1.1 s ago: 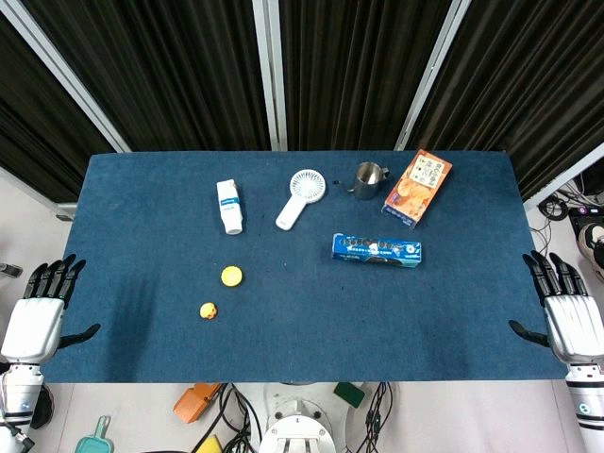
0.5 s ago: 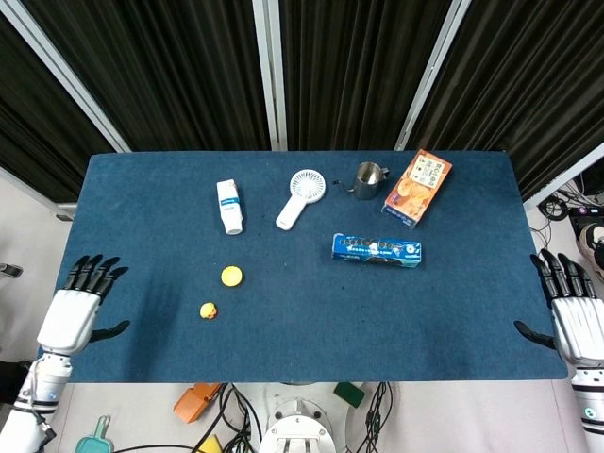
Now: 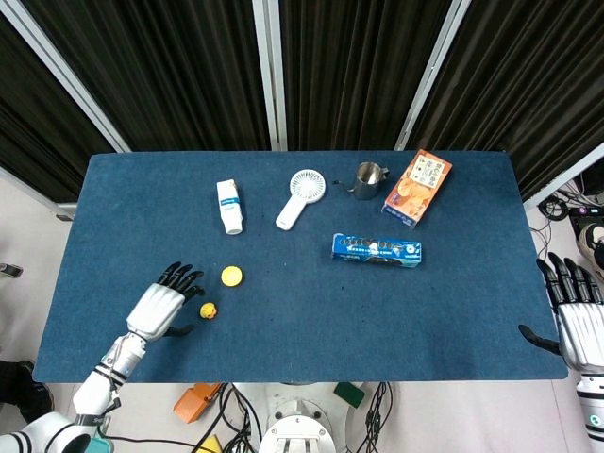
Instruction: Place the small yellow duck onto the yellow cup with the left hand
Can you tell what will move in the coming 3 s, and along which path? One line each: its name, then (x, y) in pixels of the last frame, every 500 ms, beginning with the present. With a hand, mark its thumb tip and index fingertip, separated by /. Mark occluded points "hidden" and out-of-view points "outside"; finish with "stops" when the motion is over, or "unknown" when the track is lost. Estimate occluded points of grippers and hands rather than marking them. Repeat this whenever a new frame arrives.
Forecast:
small yellow duck: (208, 310) (208, 310) (208, 309) (219, 288) (229, 275) stops
left robot hand: (192, 327)/(203, 292) (202, 321)/(210, 295) (203, 316)/(209, 298) (215, 296)/(220, 277) (226, 284)/(232, 264) (224, 282)/(231, 261) (216, 276)/(226, 250)

